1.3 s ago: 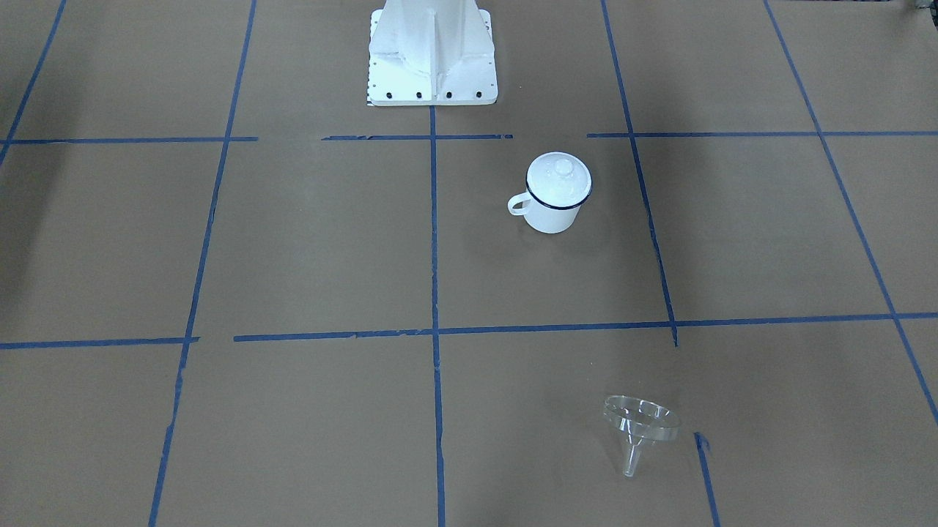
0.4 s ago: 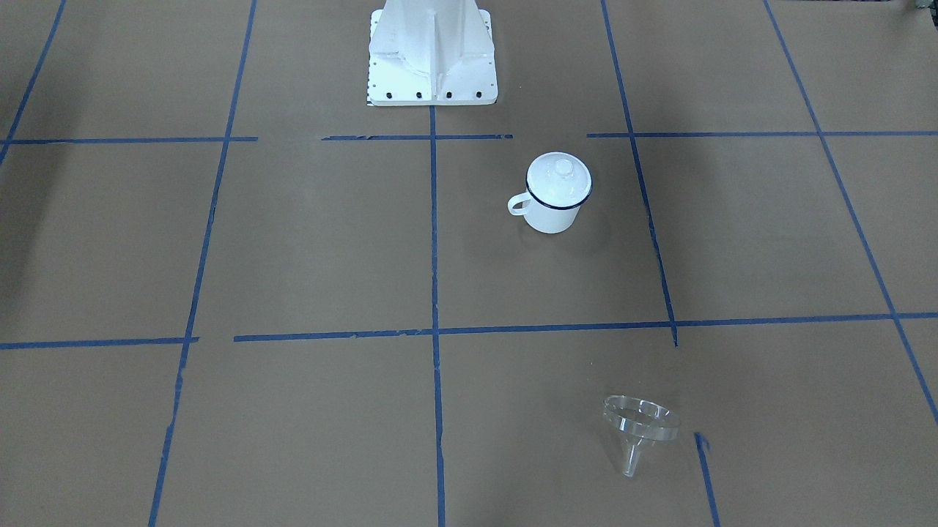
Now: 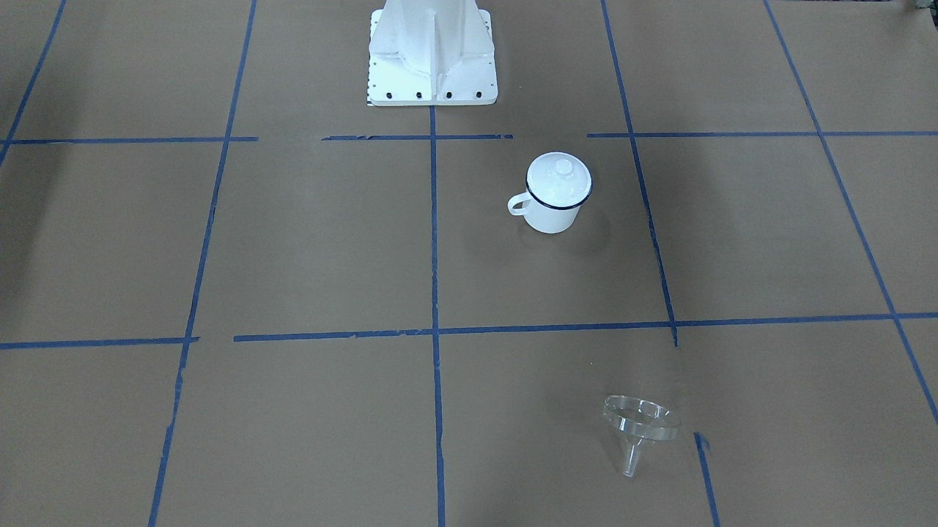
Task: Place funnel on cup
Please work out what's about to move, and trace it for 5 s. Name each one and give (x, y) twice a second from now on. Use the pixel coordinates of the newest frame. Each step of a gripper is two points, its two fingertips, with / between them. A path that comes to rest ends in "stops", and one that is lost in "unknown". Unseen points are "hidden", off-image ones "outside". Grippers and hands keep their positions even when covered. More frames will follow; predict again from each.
white round lid: (558, 179) (558, 179) (558, 179) (558, 179) (558, 179) (558, 179) (558, 179) (558, 176) (558, 172) (557, 168) (589, 160)
robot's left gripper: outside outside (807, 208)/(756, 194) (656, 184)/(605, 182) (591, 166)/(541, 173) (589, 166)/(539, 174) (588, 165)/(538, 173) (587, 164)/(539, 171) (571, 169)/(550, 173) (570, 162)/(551, 164) (613, 106)/(593, 106)

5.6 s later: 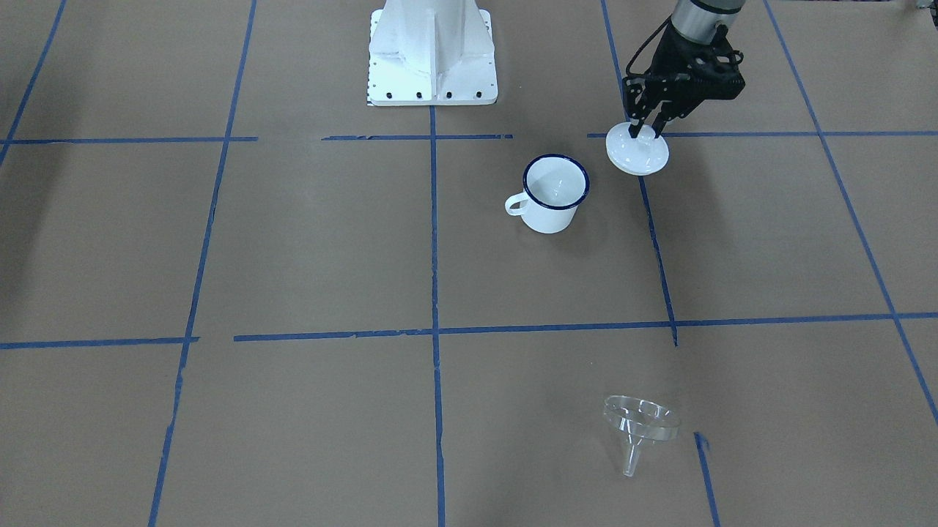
white round lid: (638, 149) (629, 159) (621, 168) stops
robot's left gripper: (652, 135)/(633, 135) (640, 168)/(623, 168) (630, 164)/(614, 163) (632, 162)/(608, 160) (657, 166)/(612, 164) (678, 202)/(637, 209) (636, 297)/(617, 319) (628, 371)/(626, 399) (635, 404)/(637, 434) (648, 423)/(651, 446) (650, 430)/(653, 447)

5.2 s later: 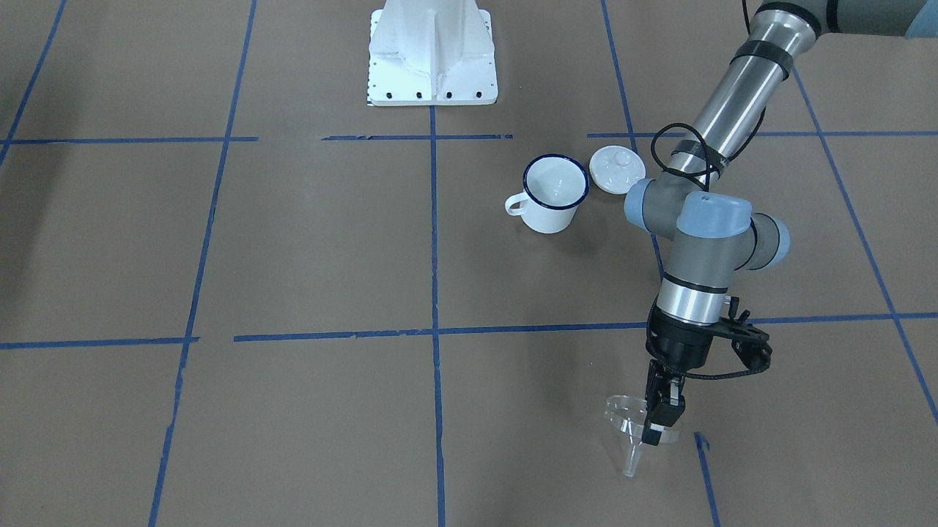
clear funnel: (639, 427) (624, 398) (598, 360) (582, 305) (581, 229) (579, 163) (566, 177) (562, 176) stops
robot's left gripper: (651, 436)/(652, 444) (649, 440)/(649, 442) (613, 406)/(614, 407) (574, 297)/(573, 299) (563, 192)/(562, 193) (547, 171)/(545, 173) (541, 187)/(539, 188) (521, 183)/(519, 184) (519, 185)/(517, 186) (530, 188)/(528, 188) (533, 188)/(527, 190)

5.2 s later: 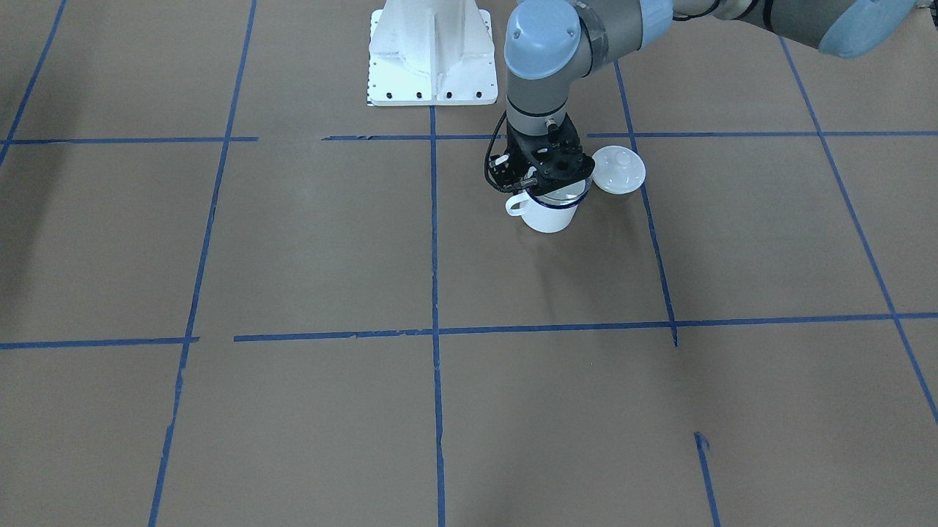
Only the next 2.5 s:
robot's left gripper: (545, 182)/(520, 191) (664, 181)/(605, 183) (920, 199)/(847, 191) outside outside outside

